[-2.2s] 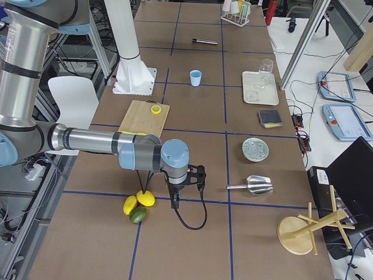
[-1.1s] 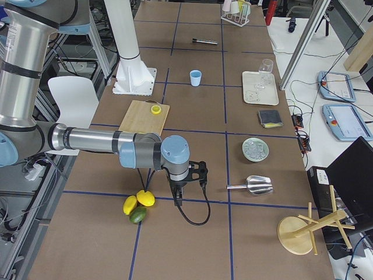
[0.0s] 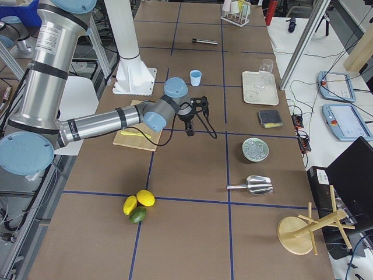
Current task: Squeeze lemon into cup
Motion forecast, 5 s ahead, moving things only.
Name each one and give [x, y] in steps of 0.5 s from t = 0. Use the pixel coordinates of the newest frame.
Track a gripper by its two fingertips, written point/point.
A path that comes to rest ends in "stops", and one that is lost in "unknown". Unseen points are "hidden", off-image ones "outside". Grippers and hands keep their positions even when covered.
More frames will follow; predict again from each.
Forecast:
robot's right gripper: [190, 118]/[192, 134] [177, 103]/[177, 116] [166, 96]/[165, 107] [161, 98]/[160, 109] [159, 100]/[158, 110] [158, 102]/[157, 113] [157, 103]/[156, 113] [157, 104]/[156, 113] stops

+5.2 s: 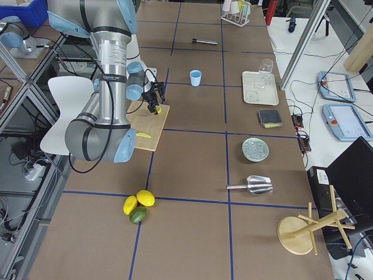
yellow lemon slice: [157, 109] [158, 105] [159, 100] [161, 95] [171, 83] [183, 72] [196, 63] [201, 65] hidden hidden hidden
robot's right gripper: [157, 107]/[156, 114] [157, 107]/[157, 114] [157, 100]/[157, 107] [160, 93]/[159, 100] [169, 84]/[168, 89] [182, 72]/[181, 76] [195, 65]/[194, 69] [199, 67]/[199, 70] [197, 67]/[197, 72] [196, 63]/[195, 72] [202, 66]/[203, 75]

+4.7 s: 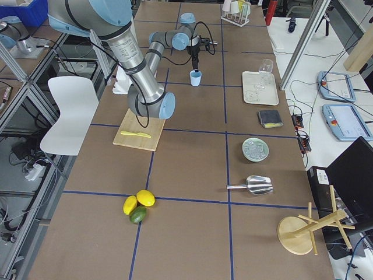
robot's left gripper: outside outside outside outside outside [222, 7]/[219, 12] [216, 24]/[214, 30] [213, 35]/[211, 40] [212, 40]/[210, 45] stops
robot's right gripper: [197, 63]/[197, 72] [209, 71]/[212, 81] [218, 103]/[226, 115] [214, 139]/[221, 154] [207, 153]/[211, 171] [205, 155]/[209, 173] stops

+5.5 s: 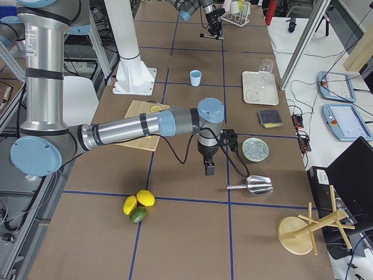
steel muddler with black tip: [212, 37] [210, 41] [209, 46] [208, 52] [205, 58] [202, 65] [205, 63] [211, 54] [215, 46] [210, 41] [205, 36]
robot's left gripper: [219, 38]/[217, 39] [228, 29]/[226, 30] [220, 35]/[217, 36] [212, 49]/[209, 50] [211, 56]/[208, 57] [208, 64]/[205, 65] [207, 59]/[204, 60] [216, 48]/[213, 49] [224, 43]/[221, 44] [213, 38]/[212, 39] [212, 37]/[211, 39]
robot's right gripper: [204, 156]/[208, 174] [204, 156]/[207, 174] [204, 157]/[207, 175] [204, 158]/[207, 176] [204, 160]/[206, 178] [203, 160]/[205, 179] [203, 161]/[205, 180] [202, 162]/[204, 181] stops

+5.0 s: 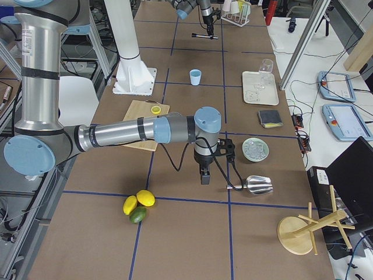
robot's left gripper: [212, 37]/[211, 39] [213, 39]/[212, 41] [213, 39]/[213, 41] [213, 35]/[212, 41] [218, 21]/[214, 28] outside outside outside stops
robot's right gripper: [201, 164]/[203, 182] [202, 163]/[204, 182] [202, 163]/[204, 182] [202, 163]/[204, 182] [201, 164]/[203, 183] [200, 165]/[202, 184] [199, 166]/[200, 185] [198, 167]/[199, 186] [197, 168]/[197, 187] [195, 169]/[195, 188] [193, 170]/[193, 189]

